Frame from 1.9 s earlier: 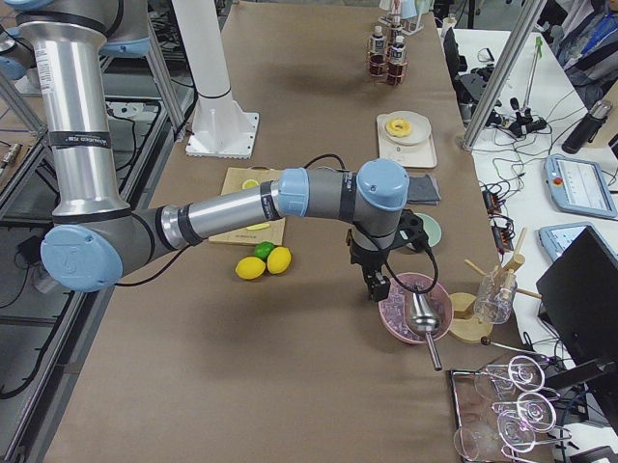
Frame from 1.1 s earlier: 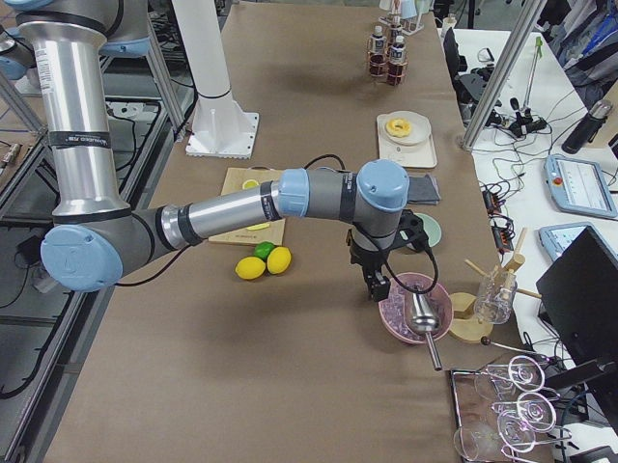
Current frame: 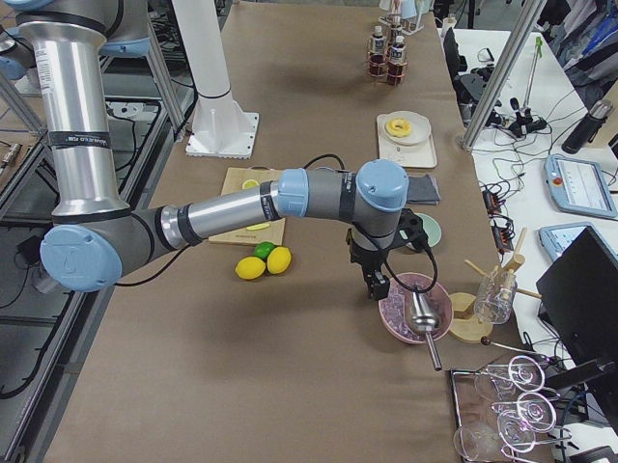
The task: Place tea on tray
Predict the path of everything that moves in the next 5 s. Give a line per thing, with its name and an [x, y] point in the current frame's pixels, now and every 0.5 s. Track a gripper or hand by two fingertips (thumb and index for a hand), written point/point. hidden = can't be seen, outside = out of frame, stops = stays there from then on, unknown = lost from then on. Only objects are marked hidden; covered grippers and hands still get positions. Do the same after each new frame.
tea bottle with white cap: [377, 52] [377, 52] [377, 52] [377, 52] [377, 52] [377, 52] [373, 40] [370, 27] [363, 39] [354, 70] [344, 101]
robot's left gripper: outside/[356, 1] [362, 6]/[357, 13] [372, 18]/[367, 26] [381, 27]/[376, 36] [382, 32]/[377, 40] [381, 35]/[379, 39] [384, 22]/[383, 25] [378, 3]/[376, 6] [370, 12]/[370, 14] [358, 45]/[358, 49] [346, 82]/[346, 86]

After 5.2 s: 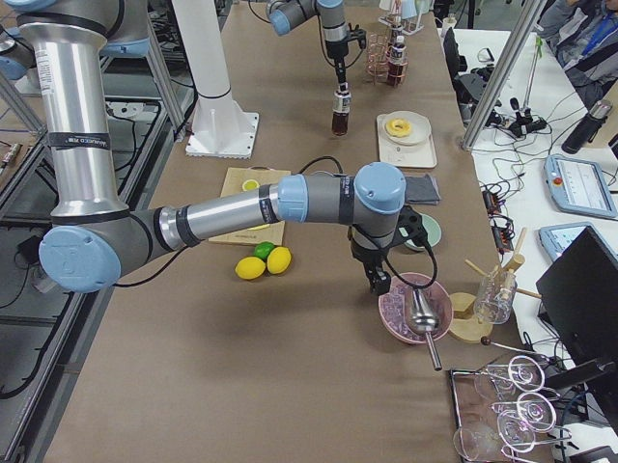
tea bottle with white cap: [341, 112] [339, 115] [336, 118] [336, 120] [336, 121] [336, 121] [336, 121] [336, 121] [336, 121] [345, 121] [356, 122]
human hand: outside outside [547, 16]/[540, 21] [543, 26]/[537, 28] [540, 32]/[533, 35] [537, 36]/[530, 40] stops
robot's left gripper: [344, 90]/[344, 94] [341, 96]/[342, 100] [339, 98]/[339, 102] [338, 96]/[339, 103] [346, 92]/[347, 99] [356, 71]/[356, 76] [364, 44]/[363, 49] [366, 27]/[363, 31] stops
robot's right gripper: [358, 257]/[374, 290] [358, 258]/[375, 289] [357, 257]/[374, 288] [358, 250]/[374, 282] [365, 206]/[375, 236] [366, 139]/[370, 165] [350, 103]/[349, 124] [336, 88]/[334, 107] [338, 86]/[336, 102] [341, 90]/[339, 105] [340, 98]/[340, 104]

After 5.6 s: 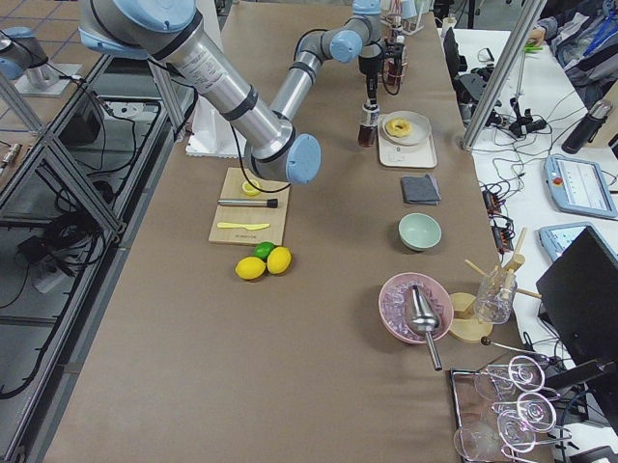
tea bottle with white cap: [369, 123] [406, 137] [415, 142] stops
robot's left gripper: [365, 24]/[362, 29] [365, 24]/[362, 28] [365, 24]/[362, 29] [365, 24]/[362, 29] [367, 16]/[365, 20] [361, 1]/[358, 6] outside/[351, 5] outside/[347, 2] outside stops
robot's right gripper: [374, 99]/[374, 105] [419, 115]/[419, 121] [422, 117]/[422, 123] [422, 112]/[422, 122] [434, 112]/[435, 134] [416, 185]/[421, 213] [383, 256]/[389, 290] [368, 285]/[375, 319] [362, 290]/[368, 325] [363, 288]/[369, 323] [365, 286]/[372, 321]

